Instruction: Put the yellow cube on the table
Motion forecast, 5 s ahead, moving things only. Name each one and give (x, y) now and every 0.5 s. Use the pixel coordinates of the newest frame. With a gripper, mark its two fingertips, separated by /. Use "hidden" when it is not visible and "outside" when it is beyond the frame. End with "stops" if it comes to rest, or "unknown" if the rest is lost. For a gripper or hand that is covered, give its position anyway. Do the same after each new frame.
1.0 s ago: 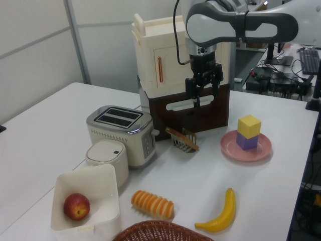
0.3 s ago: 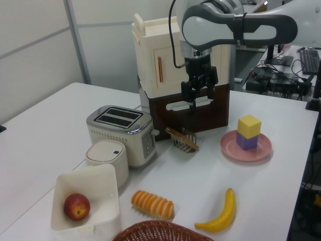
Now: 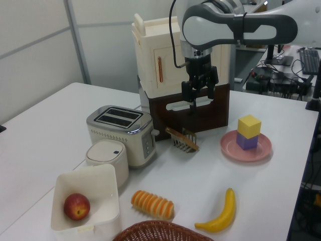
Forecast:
yellow cube: (249, 127) (249, 127) (249, 127) (249, 127) (249, 127) (249, 127) (249, 127) (249, 127) (249, 127) (247, 125) (238, 122)
gripper: (211, 99)/(194, 110) (232, 96)/(211, 104) (245, 91)/(223, 97) (257, 97)/(237, 106) (260, 104)/(243, 115) (257, 110)/(241, 121) (255, 115)/(239, 125) (254, 117)/(239, 128) (255, 118)/(240, 128) (252, 122)/(243, 128) (245, 114)/(236, 120)

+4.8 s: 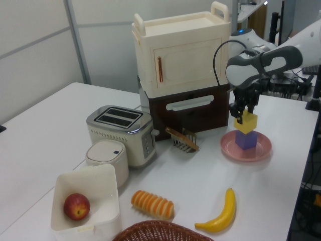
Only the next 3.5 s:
yellow cube: (246, 122) (221, 125) (208, 146) (200, 174) (197, 188) stops
gripper: (250, 117)/(241, 123) (224, 119)/(214, 125) (208, 144)/(197, 152) (208, 149)/(195, 161) (208, 147)/(191, 162) (202, 122)/(184, 135) (201, 97)/(183, 107) (206, 92)/(190, 103)

